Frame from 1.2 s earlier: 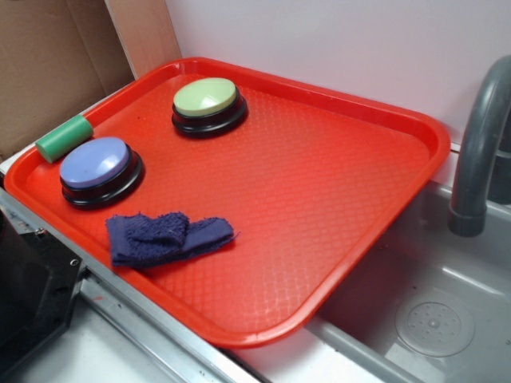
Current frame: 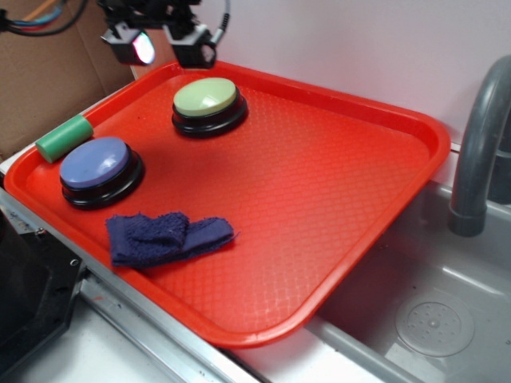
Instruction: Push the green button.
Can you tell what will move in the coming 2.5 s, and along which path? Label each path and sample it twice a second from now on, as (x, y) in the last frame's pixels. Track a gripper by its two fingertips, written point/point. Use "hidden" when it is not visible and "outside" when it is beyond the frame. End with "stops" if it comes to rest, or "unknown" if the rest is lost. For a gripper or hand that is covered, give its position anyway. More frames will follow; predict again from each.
robot's right gripper: (149, 65)/(199, 67) (180, 93)/(226, 94) (173, 89)/(219, 92) (142, 50)/(191, 53) (124, 34)/(175, 38) (116, 25)/(169, 28)

